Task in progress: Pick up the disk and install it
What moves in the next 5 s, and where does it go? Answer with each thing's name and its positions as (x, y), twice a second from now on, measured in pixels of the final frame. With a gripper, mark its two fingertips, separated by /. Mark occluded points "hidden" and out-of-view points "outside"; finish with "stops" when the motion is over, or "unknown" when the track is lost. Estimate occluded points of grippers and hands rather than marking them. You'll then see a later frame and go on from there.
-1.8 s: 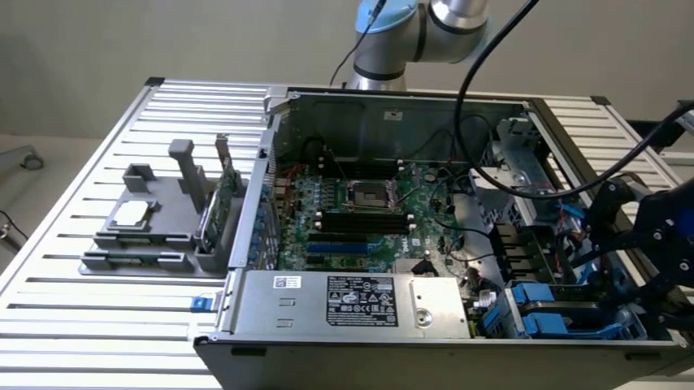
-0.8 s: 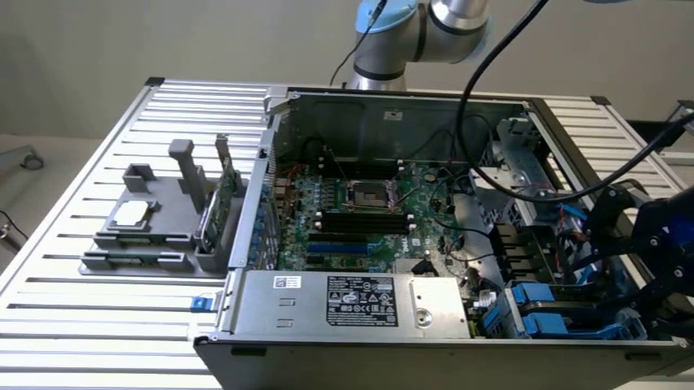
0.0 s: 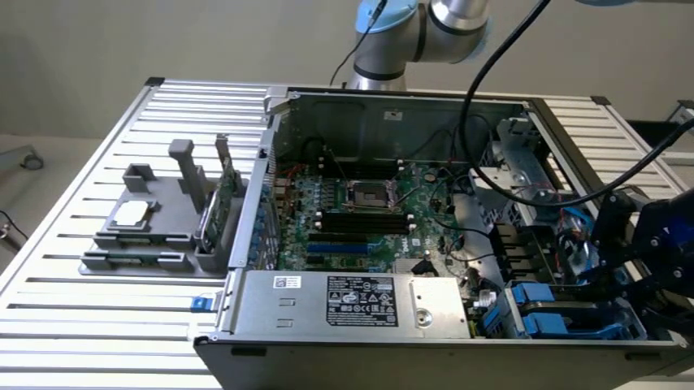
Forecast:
gripper: (602, 296)/(589, 274) (599, 289)/(595, 282) (600, 289)/(596, 282) (600, 288)/(597, 281) (599, 286)/(595, 280) (595, 286)/(591, 279) (591, 286)/(588, 279) (585, 284)/(581, 278) (580, 283)/(577, 276) (577, 282)/(573, 275) (577, 289)/(574, 282)

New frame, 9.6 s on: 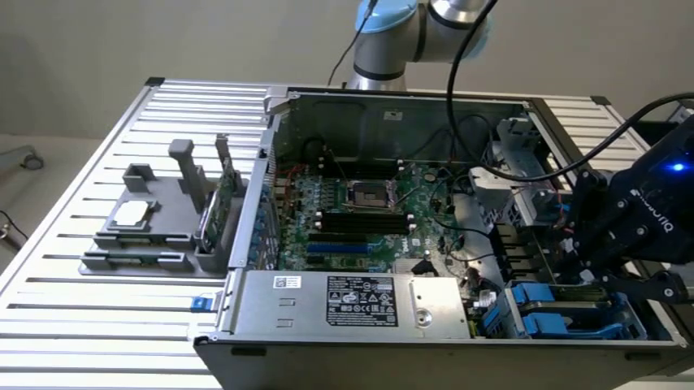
gripper: (567, 277)/(563, 270) (576, 276)/(572, 270) (584, 276)/(580, 269) (585, 277)/(582, 271) (590, 284)/(586, 277) (591, 289)/(587, 283) (586, 289)/(583, 283) (582, 289)/(578, 283) stops

